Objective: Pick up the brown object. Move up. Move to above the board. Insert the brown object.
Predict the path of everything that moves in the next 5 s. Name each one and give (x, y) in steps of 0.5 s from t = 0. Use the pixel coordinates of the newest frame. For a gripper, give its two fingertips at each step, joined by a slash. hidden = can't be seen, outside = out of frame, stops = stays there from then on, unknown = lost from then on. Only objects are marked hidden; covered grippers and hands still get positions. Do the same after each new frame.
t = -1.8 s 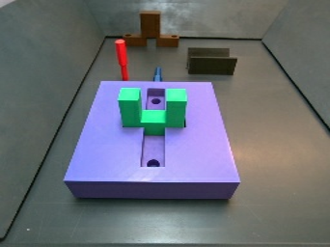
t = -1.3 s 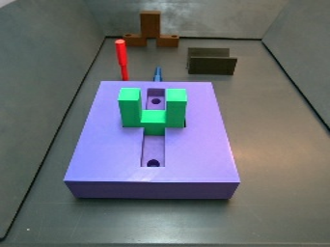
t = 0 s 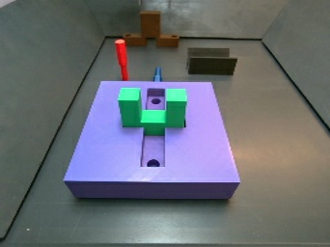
brown T-shaped block: (151, 31) (151, 31) (151, 31) (148, 31) (146, 31) (147, 31) (148, 28) (146, 14) (145, 1) hidden hidden
gripper: (168, 6)/(141, 4) (162, 12)/(135, 10) (160, 20)/(134, 18) (155, 22)/(139, 20) (151, 22)/(140, 21) (153, 23)/(141, 22) (153, 23)/(141, 22) (152, 6)/(140, 5) outside outside outside

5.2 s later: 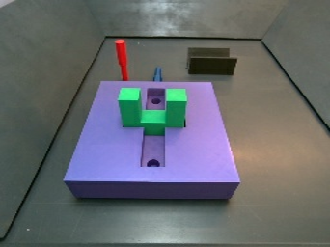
brown T-shaped block: hidden hidden (178, 0) (167, 2) (161, 7) (162, 16) (163, 27) (156, 41) (150, 55) (151, 72) (152, 87)
gripper: outside outside outside outside outside outside outside (143, 3)/outside (139, 29)/(144, 15) (156, 50)/(156, 37) (152, 65)/(153, 52)

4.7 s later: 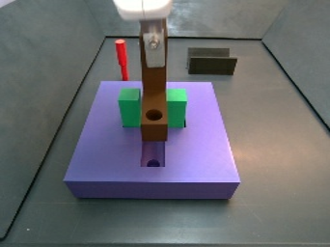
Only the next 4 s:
brown T-shaped block: (154, 79) (151, 93) (150, 101) (151, 105) (153, 105) (151, 109) (149, 113) (152, 114) (154, 122)
gripper: (155, 57)/(156, 44) (152, 72)/(153, 59) (151, 87)/(152, 73) (152, 87)/(153, 73) (155, 85)/(156, 72) (152, 89)/(153, 75) (150, 93)/(152, 79) (154, 93)/(155, 79) (155, 103)/(156, 90)

